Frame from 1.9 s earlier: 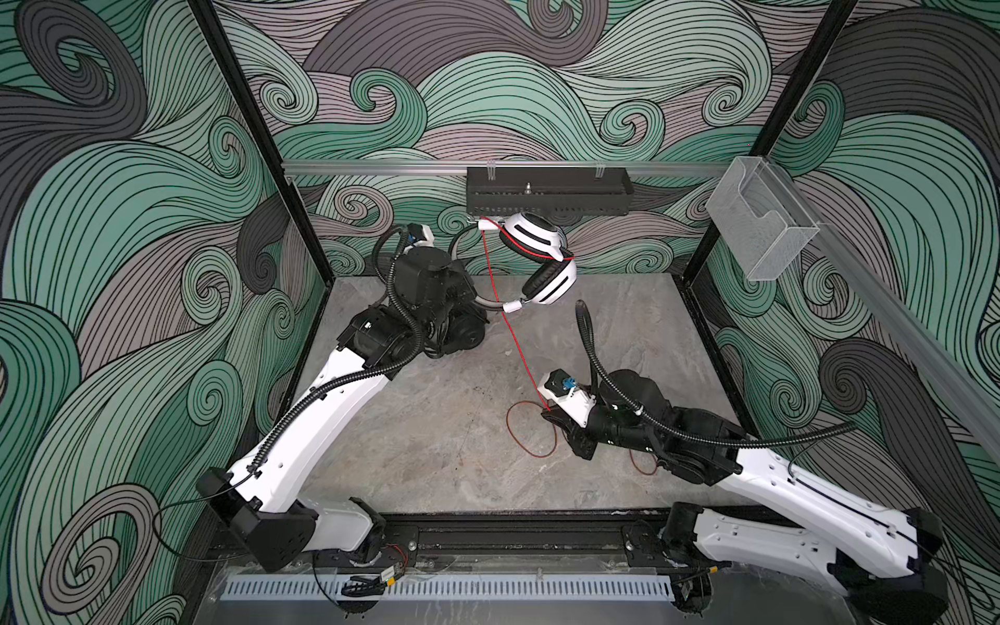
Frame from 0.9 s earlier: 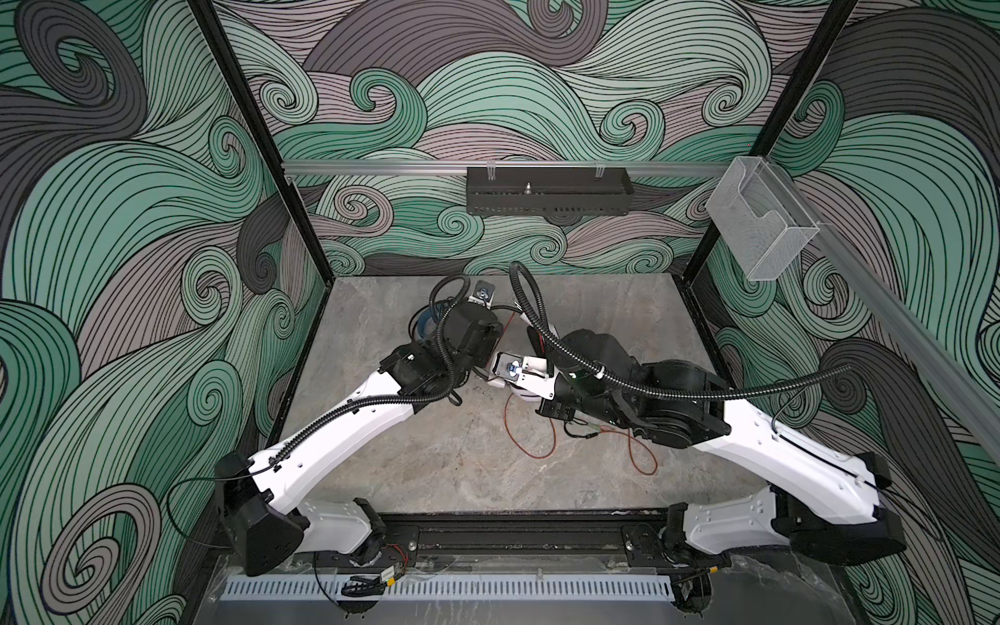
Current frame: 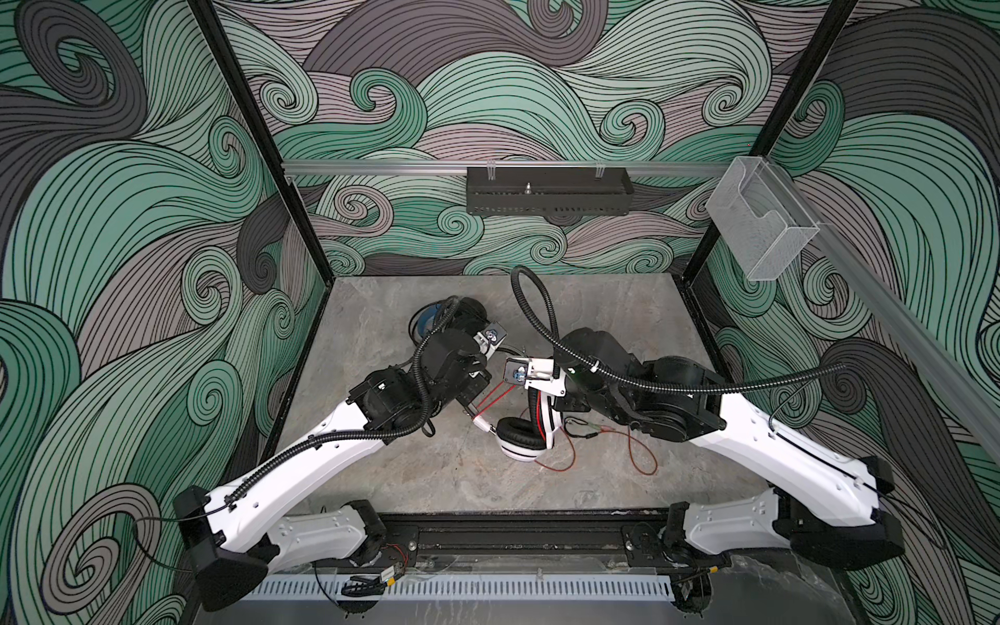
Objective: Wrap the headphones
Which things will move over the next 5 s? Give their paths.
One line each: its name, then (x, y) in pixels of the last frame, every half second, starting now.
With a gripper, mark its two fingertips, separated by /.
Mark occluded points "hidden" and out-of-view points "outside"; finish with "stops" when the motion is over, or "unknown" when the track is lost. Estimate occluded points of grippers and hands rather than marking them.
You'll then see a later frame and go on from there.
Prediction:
white headphones with red cable: (516, 408) (524, 413) (528, 416) (542, 397) (555, 375) (561, 355) (564, 340) (555, 320) (533, 292) (523, 325) (512, 359)
robot's left gripper: (475, 357)/(477, 358) (488, 359)/(489, 360) (492, 355)/(493, 356) (495, 333)/(497, 334) (504, 323)/(505, 324) (509, 311)/(510, 311) (505, 297)/(506, 297) (498, 289)/(499, 289) (461, 268)/(462, 267) (447, 260)/(448, 259) (447, 296)/(449, 296)
robot's right gripper: (546, 361)/(546, 360) (553, 350)/(554, 347) (555, 345)/(562, 333) (567, 371)/(590, 338) (540, 379)/(556, 356) (518, 377)/(529, 364) (510, 390)/(516, 382) (498, 407)/(503, 401) (506, 419)/(506, 419) (514, 439)/(514, 438) (512, 407)/(512, 406)

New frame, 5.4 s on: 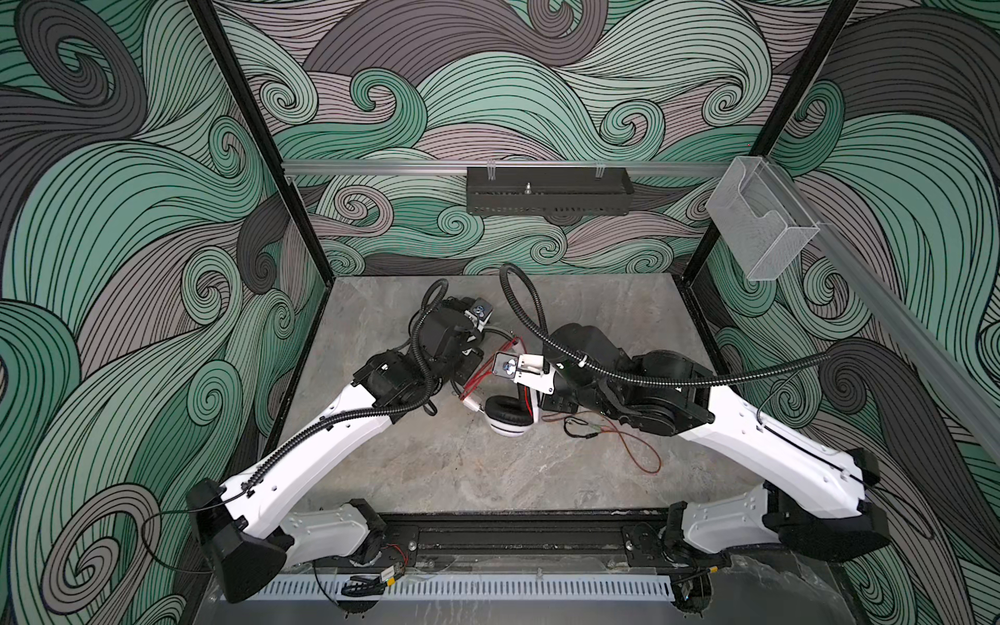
white headphones with red cable: (503, 387) (513, 414) (524, 413) (536, 406) (549, 380) (556, 332) (561, 275) (561, 246) (548, 251) (522, 284) (514, 333)
robot's left gripper: (465, 339)/(466, 340) (476, 362)/(477, 364) (483, 364)/(484, 365) (491, 336)/(493, 337) (498, 313)/(499, 314) (506, 277)/(507, 278) (492, 245)/(494, 245) (499, 237)/(501, 236) (478, 239)/(479, 239) (465, 269)/(466, 269) (461, 285)/(463, 285)
robot's right gripper: (531, 366)/(531, 365) (554, 344)/(554, 343) (550, 348)/(551, 344) (549, 344)/(558, 329) (526, 363)/(534, 349) (519, 389)/(524, 382) (527, 394)/(527, 393) (525, 386)/(525, 386) (515, 400)/(516, 399) (523, 397)/(524, 396) (524, 362)/(525, 361)

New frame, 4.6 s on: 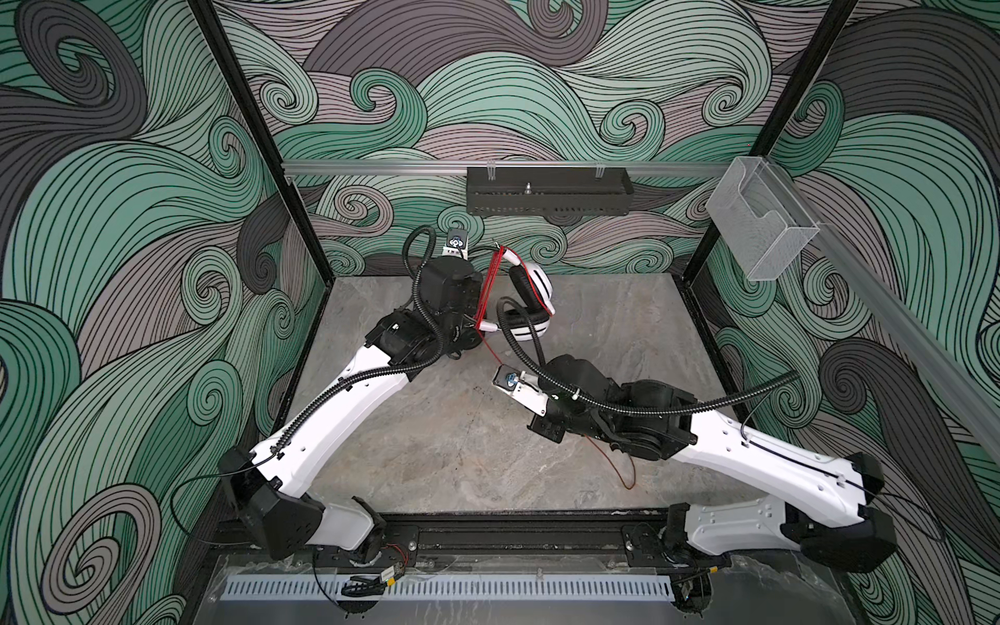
white headphones with red cable: (512, 294) (515, 348) (525, 388) (521, 380) (513, 348) (514, 347) (515, 357) (511, 392) (513, 405) (520, 406) (533, 396)
robot's left gripper: (455, 269)/(457, 270) (467, 297)/(468, 298) (488, 332)/(490, 333) (479, 332)/(480, 333) (461, 329)/(462, 329) (462, 331)/(464, 331) (467, 338)/(468, 339) (465, 345)/(466, 346) (476, 349)/(477, 350) (477, 356)/(479, 357) (483, 341)/(484, 342)
robot's right gripper: (521, 394)/(521, 393) (528, 351)/(528, 350) (533, 338)/(533, 337) (508, 360)/(509, 359) (495, 401)/(495, 399) (486, 412)/(486, 411) (489, 395)/(490, 394) (525, 352)/(525, 351) (538, 342)/(538, 341) (547, 340)/(549, 337) (556, 348)/(560, 343)

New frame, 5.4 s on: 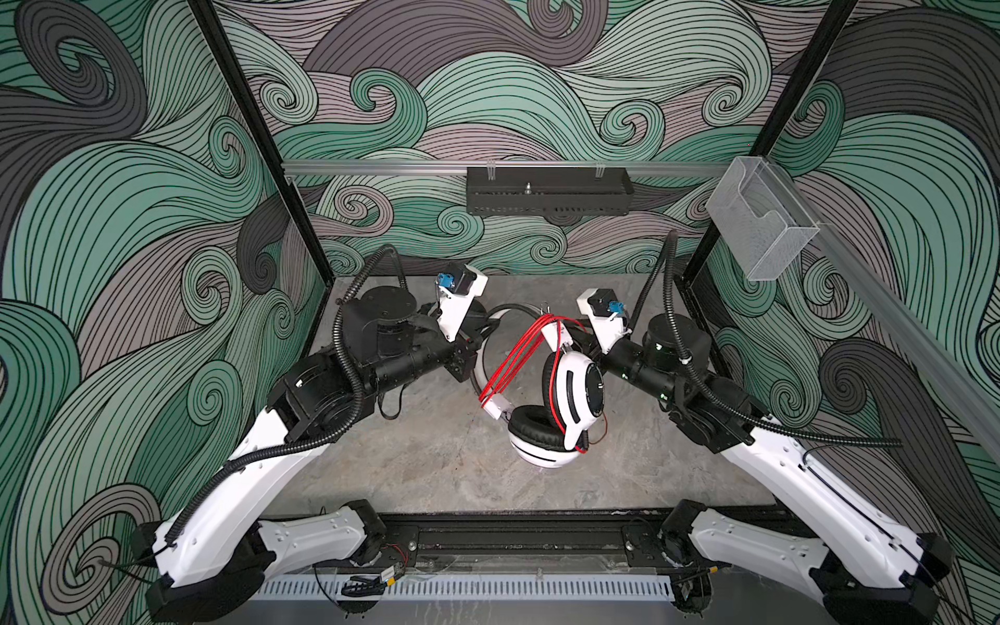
white headphones with red cable: (542, 389) (564, 348) (575, 297) (576, 256) (572, 234) (569, 213) (553, 231) (539, 286) (530, 355) (528, 340) (526, 325)
robot's left gripper: (496, 321)/(498, 322) (511, 280)/(513, 281) (511, 242)/(513, 242) (502, 219)/(503, 219) (492, 216)/(494, 216) (492, 200)/(494, 199) (483, 219)/(485, 219) (486, 261)/(488, 262) (492, 308)/(493, 309) (485, 322)/(486, 323) (465, 312)/(467, 312)
robot's right gripper: (557, 329)/(563, 323) (544, 324)/(549, 319) (529, 340)/(532, 337) (528, 352)/(528, 351) (521, 361)/(521, 361) (513, 372)/(514, 371) (519, 377)/(520, 376) (528, 370)/(528, 370) (546, 348)/(546, 348) (547, 349)/(547, 348) (523, 381)/(524, 380)

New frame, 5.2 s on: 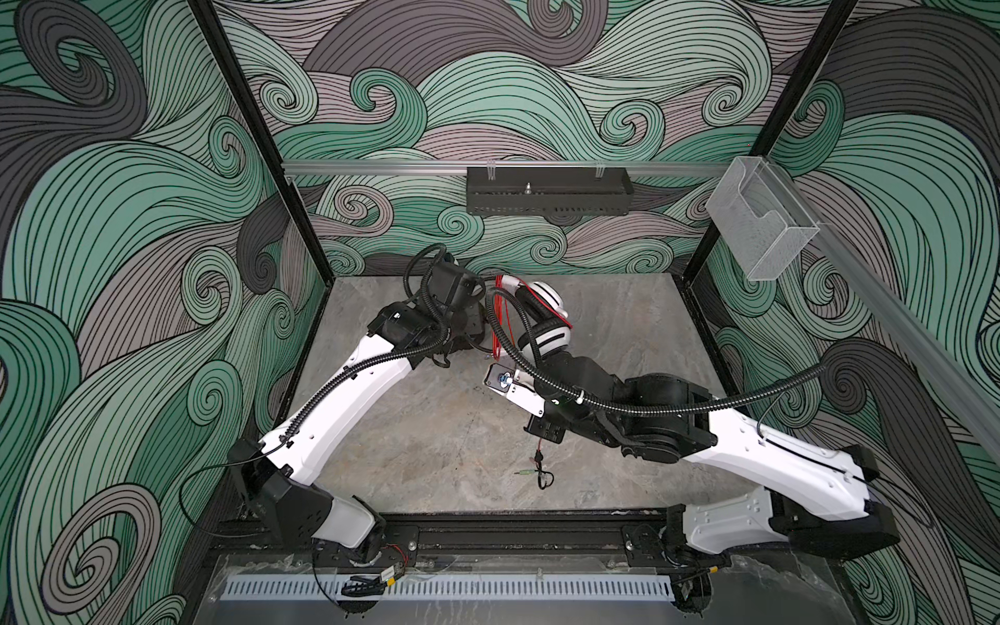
white headphones with red cable: (525, 319) (520, 286) (517, 280) (515, 290) (528, 326) (523, 368) (518, 398) (518, 418) (520, 422) (527, 420) (534, 412)
robot's left gripper: (464, 311)/(466, 311) (464, 297)/(466, 296) (459, 291)/(461, 291) (454, 295)/(455, 294) (467, 309)/(469, 309) (472, 329)/(474, 330) (472, 358)/(473, 359) (486, 360)/(487, 361) (488, 358)/(490, 360) (495, 346)/(496, 347) (497, 338)/(499, 340)
robot's right gripper: (515, 391)/(516, 390) (519, 420)/(519, 419) (521, 421)/(522, 420) (504, 407)/(504, 406) (512, 384)/(513, 383) (529, 359)/(529, 358) (545, 353)/(545, 352) (559, 350)/(560, 348) (558, 370)/(562, 361) (527, 372)/(532, 364) (519, 388)/(523, 381)

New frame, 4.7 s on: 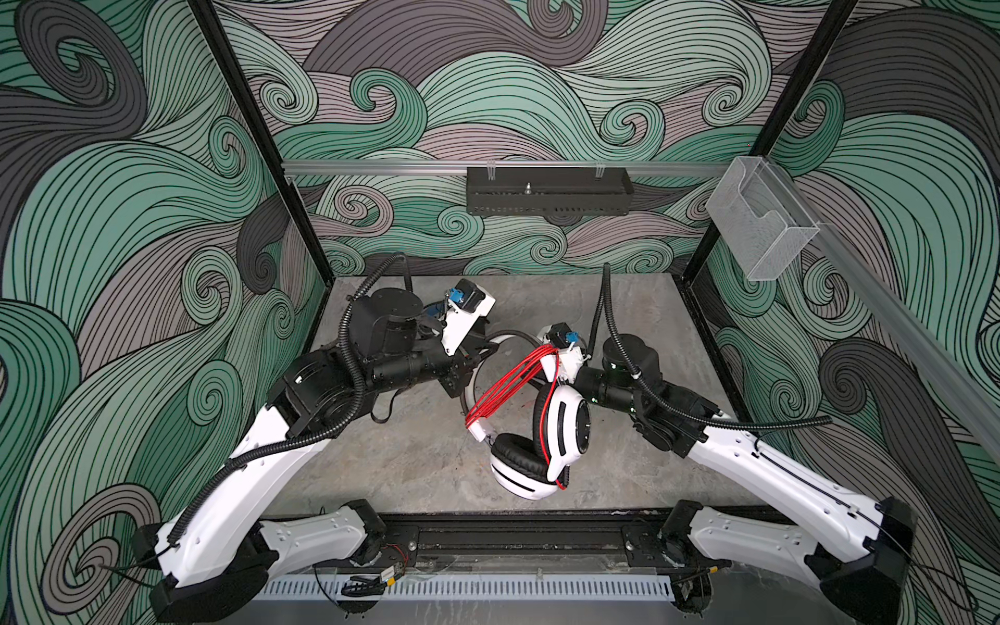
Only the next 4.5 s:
white headphones with red cable: (531, 419) (535, 408) (539, 399) (539, 391) (537, 385) (530, 379) (526, 373) (527, 366) (523, 362) (516, 359)
robot's left gripper: (496, 345)/(497, 347) (497, 335)/(498, 336) (495, 334)/(496, 335) (495, 329)/(496, 330) (485, 322)/(486, 323) (480, 321)/(481, 321) (469, 319)/(470, 320) (469, 319)/(470, 319) (468, 317)/(470, 318) (454, 315)/(456, 316)
robot's right gripper: (521, 374)/(526, 366) (520, 394)/(524, 387) (521, 403)/(526, 395) (524, 413)/(532, 400) (538, 420)/(545, 408) (540, 424)/(545, 416) (542, 428)/(548, 417) (539, 433)/(548, 417) (552, 432)/(564, 412) (561, 425)/(570, 412)

